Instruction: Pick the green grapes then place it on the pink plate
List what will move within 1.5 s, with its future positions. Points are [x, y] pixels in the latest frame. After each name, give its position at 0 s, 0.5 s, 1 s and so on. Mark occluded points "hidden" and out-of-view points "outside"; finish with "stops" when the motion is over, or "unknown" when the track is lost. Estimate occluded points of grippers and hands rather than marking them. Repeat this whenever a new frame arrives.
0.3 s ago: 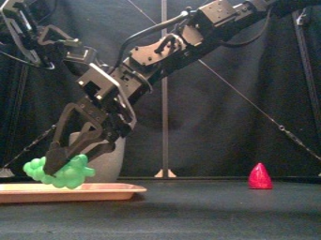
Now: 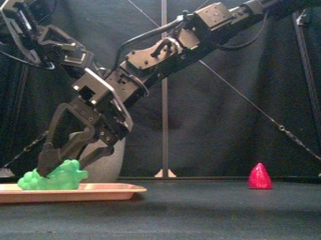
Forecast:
robot's left gripper: [72, 46] [71, 47] [69, 52] [69, 49]
robot's right gripper: [65, 151] [90, 72] [164, 68] [198, 48]

